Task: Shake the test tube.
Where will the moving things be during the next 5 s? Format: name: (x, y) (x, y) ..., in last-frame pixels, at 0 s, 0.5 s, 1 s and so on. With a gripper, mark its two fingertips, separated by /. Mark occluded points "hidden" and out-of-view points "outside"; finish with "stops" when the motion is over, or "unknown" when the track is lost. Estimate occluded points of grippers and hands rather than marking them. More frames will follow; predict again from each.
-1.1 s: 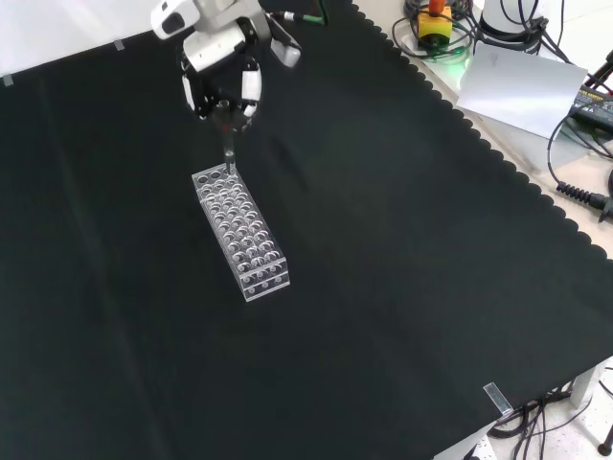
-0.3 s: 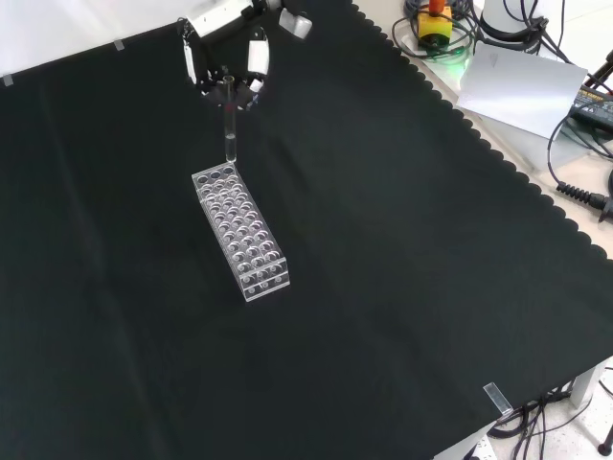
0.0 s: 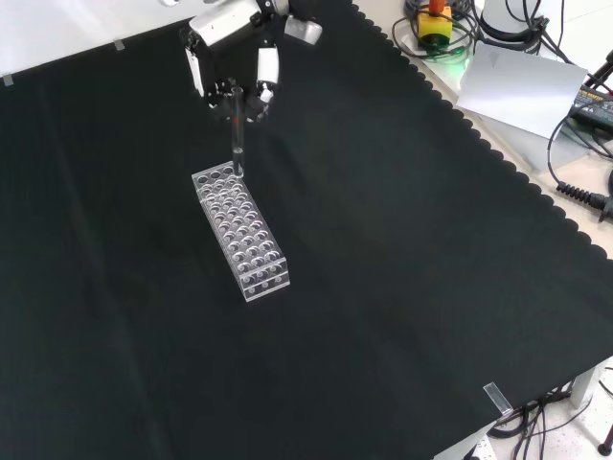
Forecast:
clear glass test tube: (238, 132) (257, 149) (237, 118) (222, 90) (207, 63) (211, 86) (231, 127) (239, 132) (224, 93) (213, 68) (214, 78)
robot gripper: (231, 119)/(244, 119) (250, 135)/(263, 135) (231, 104)/(243, 105) (216, 78)/(229, 79) (201, 51)/(214, 52) (205, 73)/(218, 73) (225, 113)/(237, 113) (232, 119)/(245, 119) (217, 82)/(230, 82) (207, 58)/(220, 58) (208, 66)/(220, 67)

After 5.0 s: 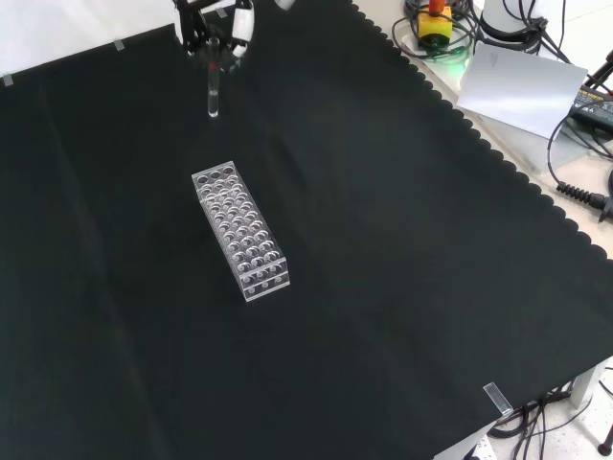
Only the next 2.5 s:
clear glass test tube: (214, 78) (225, 105) (236, 132) (225, 109) (215, 76) (215, 74)
robot gripper: (208, 66)/(220, 67) (219, 92)/(232, 93) (230, 118)/(243, 118) (220, 98)/(232, 99) (209, 66)/(220, 66) (209, 63)/(220, 64)

